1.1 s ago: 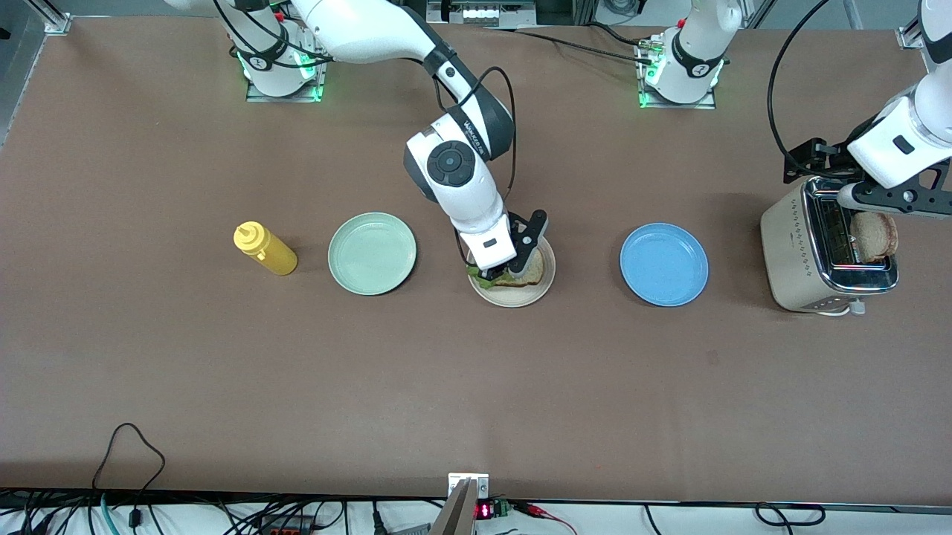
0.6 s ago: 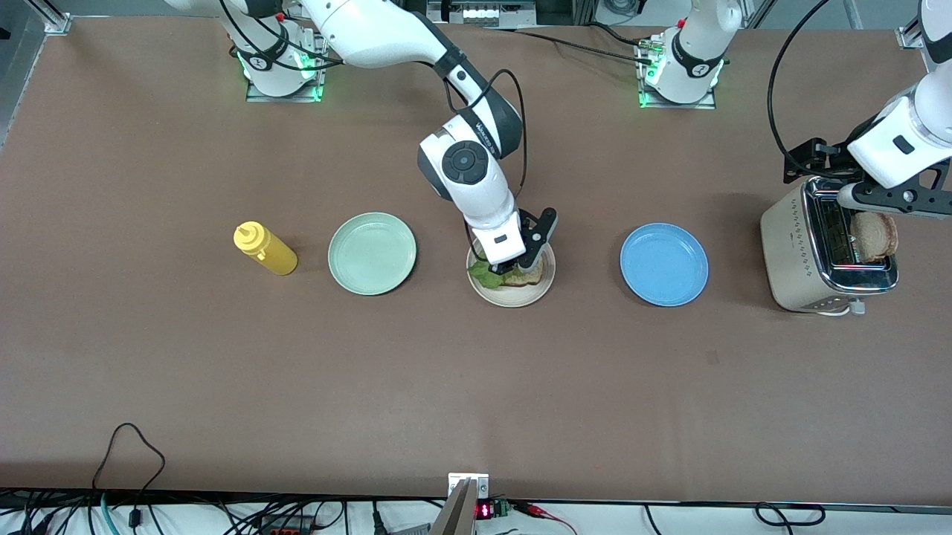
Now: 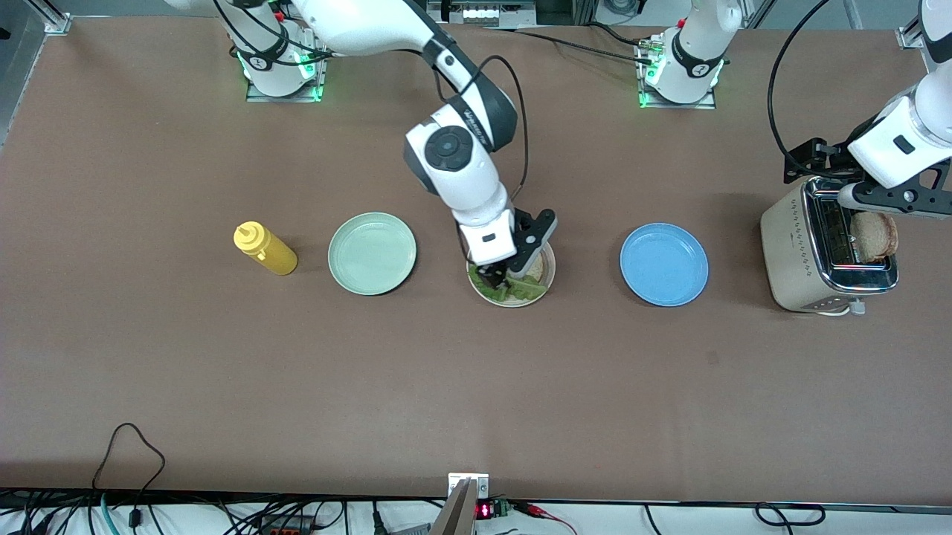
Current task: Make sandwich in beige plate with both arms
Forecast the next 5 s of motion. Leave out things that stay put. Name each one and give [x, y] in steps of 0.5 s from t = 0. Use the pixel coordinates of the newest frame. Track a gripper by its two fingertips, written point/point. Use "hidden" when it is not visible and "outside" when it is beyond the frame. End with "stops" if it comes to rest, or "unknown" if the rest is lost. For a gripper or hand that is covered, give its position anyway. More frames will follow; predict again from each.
slice of toast: [873, 235] [873, 235] [873, 235] [872, 235] [870, 235] [871, 232] [890, 201] [859, 178] [742, 186] [632, 239] [547, 266]
robot's left gripper: [788, 178]/[845, 185] [805, 187]/[862, 191] [880, 202]/[935, 204] [885, 228]/[928, 230] [876, 235]/[892, 237] [880, 235]/[884, 235] [911, 205]/[915, 206] [899, 164]/[904, 166] [769, 184]/[772, 184] [659, 238]/[661, 239] [575, 261]/[576, 261]
robot's right gripper: [507, 286]/[527, 255] [424, 308]/[460, 273] [328, 304]/[371, 271] [258, 294]/[310, 267] [156, 278]/[216, 264] [111, 232]/[170, 231] [117, 194]/[175, 196] [96, 189]/[152, 194] stops

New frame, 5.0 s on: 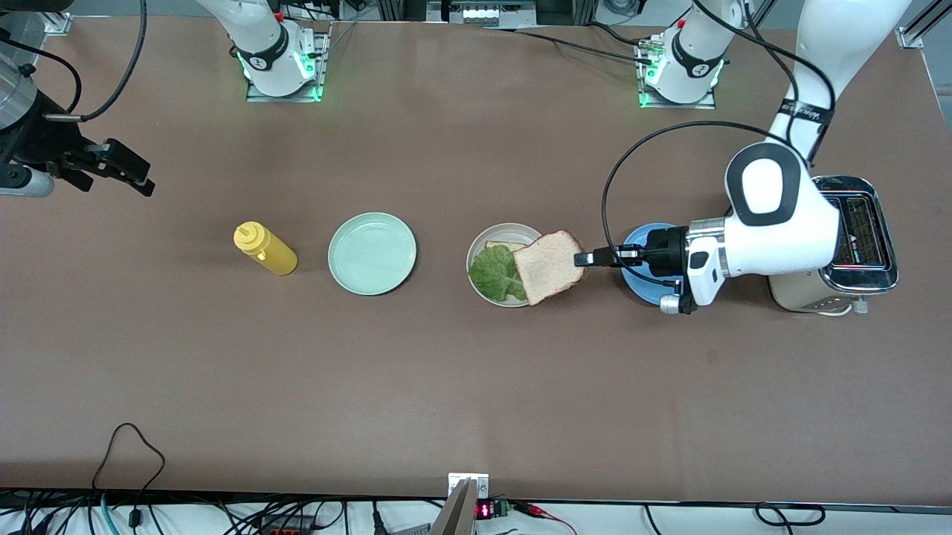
slice of toast: [549, 266] [526, 269] [512, 267] stops
robot's left gripper: [576, 260]/[578, 260] [555, 264]/[556, 264] [532, 261]/[533, 262] [525, 260]/[529, 262] [549, 267]/[559, 274] [582, 254]/[603, 268] [640, 231]/[674, 249] [709, 215]/[756, 231] [776, 193]/[837, 202] [788, 182]/[850, 189] [776, 176]/[836, 181]

